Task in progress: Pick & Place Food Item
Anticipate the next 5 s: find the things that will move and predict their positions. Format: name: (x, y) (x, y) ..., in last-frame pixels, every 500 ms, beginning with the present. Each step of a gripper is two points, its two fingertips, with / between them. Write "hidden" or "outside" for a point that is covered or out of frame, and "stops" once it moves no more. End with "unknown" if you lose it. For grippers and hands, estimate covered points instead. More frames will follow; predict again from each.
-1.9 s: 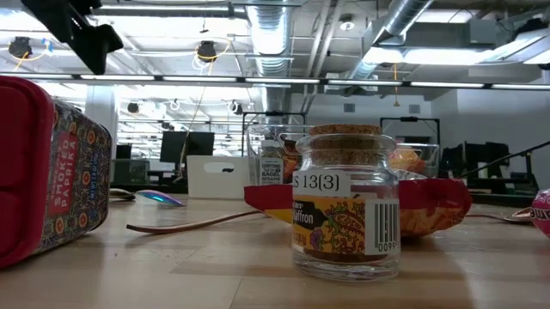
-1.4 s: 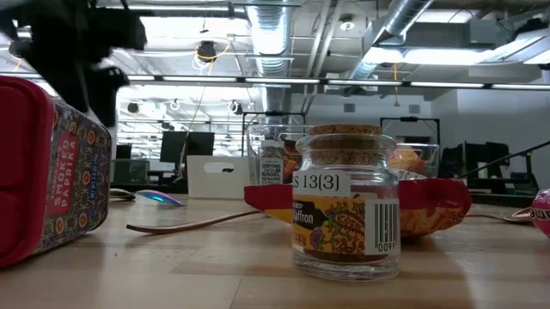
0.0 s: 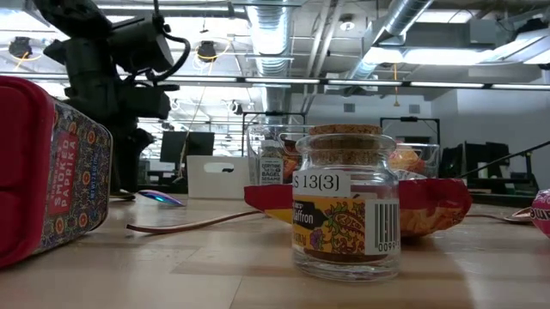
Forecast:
iridescent spoon: (153, 197) (154, 191) (155, 186) (181, 131) (215, 99) (234, 122) (222, 148) (222, 154) hidden hidden hidden
robot's left gripper: (133, 192)/(117, 192) (130, 203)/(120, 204) (134, 199)/(133, 199) (183, 130)/(183, 129) (226, 97)/(226, 97) (244, 128)/(245, 127) (234, 152)/(235, 152) (235, 156)/(237, 154) (233, 130)/(242, 122) (188, 90)/(199, 81) (127, 150)/(142, 143)

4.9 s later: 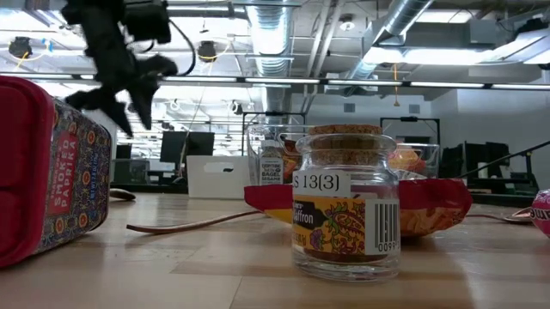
silver metal spoon: (115, 194) (115, 194) (115, 194) (115, 194) (115, 194) (115, 194) (115, 194) (130, 183) (149, 170) (168, 156) (192, 110)
robot's left gripper: (133, 138)/(148, 132) (105, 167)/(121, 161) (106, 167)/(122, 161) (91, 183)/(108, 178) (91, 193)/(108, 188) (92, 205)/(109, 200) (95, 205)/(105, 202) (102, 204)/(103, 204) (124, 193)/(125, 192) (184, 154)/(184, 154) (227, 87)/(227, 87)

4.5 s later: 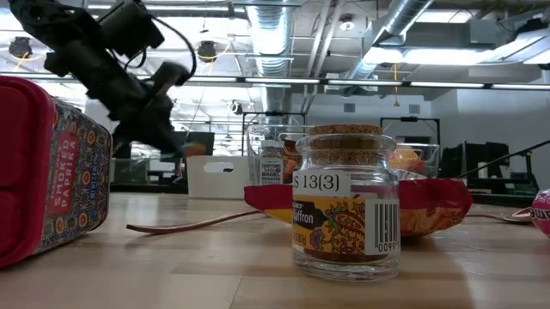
silver metal spoon: (168, 156) (192, 110) (215, 63) (234, 27) (234, 33) (236, 51) (241, 107) (234, 136) (236, 140) (233, 154) (229, 162)
robot's left gripper: (184, 154)/(184, 154) (227, 87)/(227, 87) (236, 40)/(236, 39) (239, 22)/(239, 21) (250, 7)/(250, 6) (244, 38)/(244, 38) (255, 107)/(256, 107) (245, 132)/(245, 132) (245, 134)/(245, 134) (240, 151)/(240, 151) (235, 163)/(235, 163)

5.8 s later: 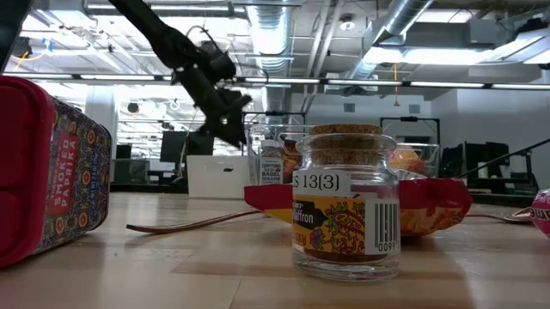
smoked paprika tin with red lid: (45, 170) (45, 170) (45, 170) (45, 170) (45, 170) (45, 170) (45, 170) (38, 169) (32, 168) (26, 167) (22, 167)
robot's left gripper: (241, 146)/(246, 143) (252, 74)/(256, 68) (256, 4)/outside (107, 11)/outside (149, 94)/(32, 69) (140, 91)/(11, 71) (127, 143)/outside (140, 167)/(10, 178) (92, 177)/outside outside outside

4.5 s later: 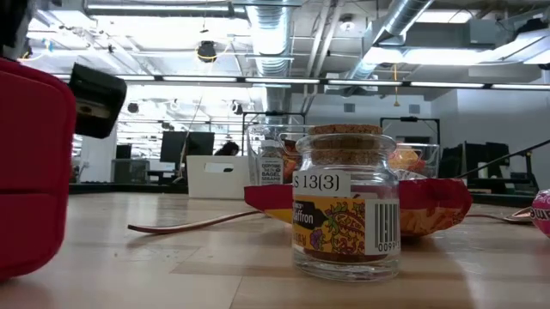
smoked paprika tin with red lid: (26, 167) (22, 167) (18, 167) (15, 166) (12, 162) (38, 134) (174, 57) (267, 24) (277, 3) stops
robot's left gripper: outside outside (45, 91)/outside (38, 165)/outside (4, 182)/outside (15, 152)/outside (177, 78)/(151, 56) (258, 36)/(261, 20) (269, 5)/outside (269, 4)/outside outside

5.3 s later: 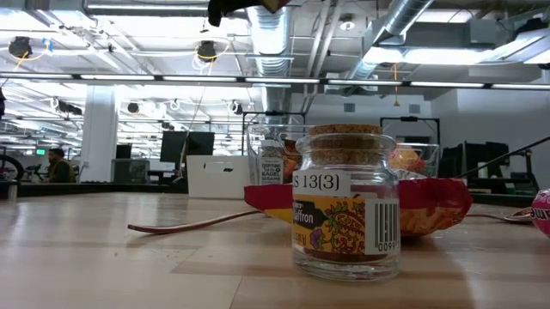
smoked paprika tin with red lid: (273, 1) (274, 0) (274, 0) (274, 0) (274, 0) (288, 22) (303, 45) (310, 75) (306, 115) (302, 155) (302, 164)
robot's left gripper: outside outside outside outside outside (254, 35)/(262, 6) (210, 84)/(213, 64) (198, 89)/(200, 71) (187, 88)/(186, 66) stops
robot's right gripper: outside outside outside outside outside outside outside/(306, 15) (309, 64)/(303, 77) (308, 109)/(304, 117) (310, 139)/(307, 145) (310, 154)/(307, 158)

